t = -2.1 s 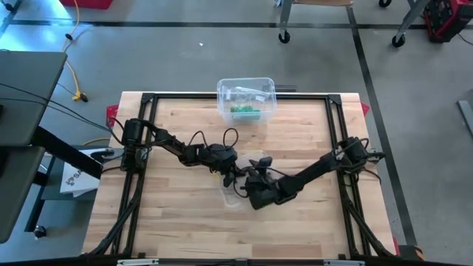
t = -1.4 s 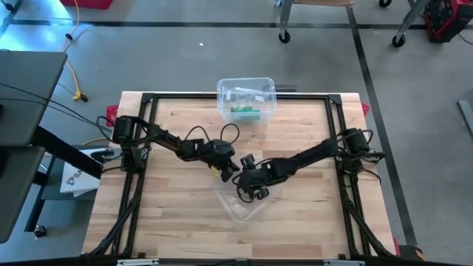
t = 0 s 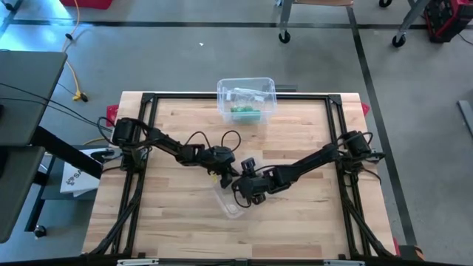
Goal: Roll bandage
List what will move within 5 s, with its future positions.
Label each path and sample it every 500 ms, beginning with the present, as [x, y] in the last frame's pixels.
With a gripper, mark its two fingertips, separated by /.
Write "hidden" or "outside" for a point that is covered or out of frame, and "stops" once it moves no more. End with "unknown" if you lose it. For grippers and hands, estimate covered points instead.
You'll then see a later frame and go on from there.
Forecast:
clear plastic lid with black handle: [240, 188] [238, 182] [239, 179] [239, 178] [236, 179] stops
robot's left gripper: [238, 174]/[238, 174] [232, 168]/[232, 168] [229, 166]/[229, 166] [228, 167]/[228, 167] [228, 166]/[228, 166] [228, 167]/[228, 167] [226, 167]/[226, 167] [226, 166]/[226, 166] [226, 165]/[226, 165] [227, 164]/[227, 164] [227, 161]/[227, 161]
robot's right gripper: [243, 183]/[240, 175] [240, 180]/[237, 172] [239, 176]/[235, 169] [236, 171]/[233, 164] [234, 169]/[235, 162] [235, 171]/[236, 163] [245, 169]/[243, 161] [244, 173]/[242, 165] [235, 175]/[232, 165] [235, 173]/[233, 164] [237, 171]/[235, 162]

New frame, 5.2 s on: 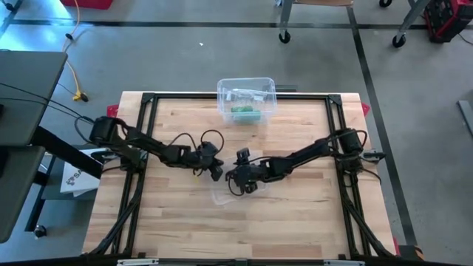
robot's left gripper: [222, 162]/[222, 162] [223, 169]/[223, 169] [221, 173]/[221, 173] [222, 173]/[222, 173] [222, 173]/[222, 173] [221, 173]/[221, 173] [224, 174]/[224, 174] [228, 178]/[228, 178] stops

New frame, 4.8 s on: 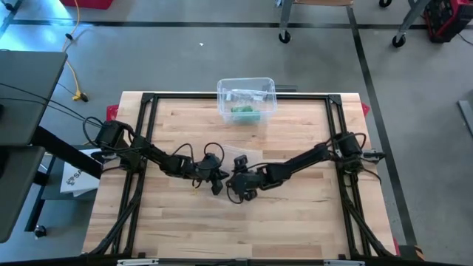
clear plastic lid with black handle: [239, 175] [239, 174] [233, 179] [231, 168] [231, 158] [228, 164] [228, 164] [229, 165] [229, 164] [229, 160] [227, 155]
robot's left gripper: [229, 175]/[229, 175] [229, 176]/[229, 176] [216, 175]/[216, 175] [195, 165]/[195, 165] [195, 158]/[195, 158] [196, 153]/[196, 153] [201, 149]/[201, 149] [206, 154]/[206, 154] [206, 155]/[206, 155] [204, 154]/[204, 154] [200, 152]/[200, 152]
robot's right gripper: [235, 180]/[233, 171] [240, 176]/[234, 169] [237, 176]/[237, 176] [235, 147]/[235, 147] [240, 105]/[240, 105] [226, 156]/[225, 153] [225, 160]/[220, 151] [226, 160]/[221, 151] [226, 159]/[223, 150] [224, 161]/[224, 153] [223, 154]/[225, 146]

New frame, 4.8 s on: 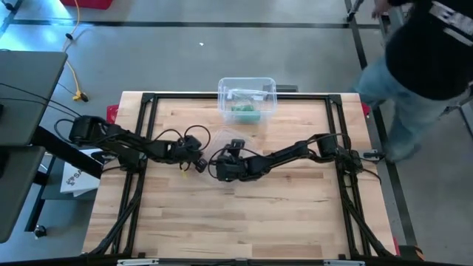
clear plastic lid with black handle: [229, 157] [224, 154] [221, 154] [223, 164] [224, 164] [224, 165] [224, 164] [226, 165] [225, 165] [223, 164] [219, 163]
robot's left gripper: [203, 153]/[203, 153] [199, 150]/[199, 150] [208, 151]/[208, 151] [212, 154]/[212, 154] [212, 154]/[212, 154] [213, 155]/[213, 155] [213, 159]/[213, 159] [213, 159]/[213, 159] [211, 155]/[211, 155] [211, 153]/[211, 153] [206, 153]/[208, 157]
robot's right gripper: [224, 154]/[226, 147] [222, 156]/[222, 148] [230, 158]/[227, 151] [226, 168]/[223, 161] [223, 163]/[219, 156] [222, 159]/[219, 152] [220, 160]/[219, 153] [222, 161]/[222, 158] [220, 164]/[219, 163] [219, 159]/[219, 157] [219, 154]/[219, 152]

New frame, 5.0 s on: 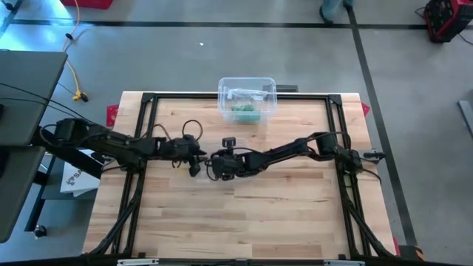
clear plastic lid with black handle: [219, 163] [219, 162] [219, 162] [219, 164] [220, 161] [223, 165] [231, 159] [242, 133] [247, 86] [248, 88] [248, 93]
robot's left gripper: [206, 153]/[208, 157] [208, 152]/[210, 158] [212, 153]/[214, 160] [215, 160]/[215, 161] [214, 163]/[214, 164] [214, 162]/[214, 165] [215, 155]/[214, 166] [192, 126]/[196, 135] [193, 132]/[198, 139] [194, 127]/[199, 133] [196, 130]/[201, 136]
robot's right gripper: [219, 154]/[219, 152] [217, 153]/[217, 152] [216, 154]/[216, 153] [216, 163]/[216, 156] [219, 164]/[219, 155] [217, 169]/[216, 165] [228, 172]/[228, 172] [240, 126]/[240, 125] [245, 92]/[245, 91] stops

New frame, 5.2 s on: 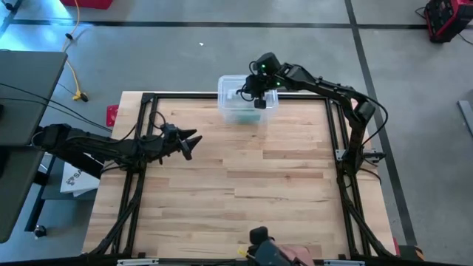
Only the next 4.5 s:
robot's left gripper: [197, 130]/[202, 136] [206, 128]/[211, 136] [223, 106]/[226, 111] [230, 106]/[231, 108] [223, 87]/[223, 88] [226, 94]/[226, 94] [223, 86]/[223, 87] [207, 91]/[207, 91] [179, 116]/[179, 116] [185, 128]/[185, 128]
robot's right gripper: [244, 93]/[244, 91] [245, 94]/[245, 85] [265, 97]/[266, 90] [264, 113]/[265, 109] [256, 97]/[257, 94] [239, 89]/[240, 87] [243, 86]/[243, 86] [253, 85]/[253, 85] [288, 121]/[288, 121] [297, 135]/[297, 135]

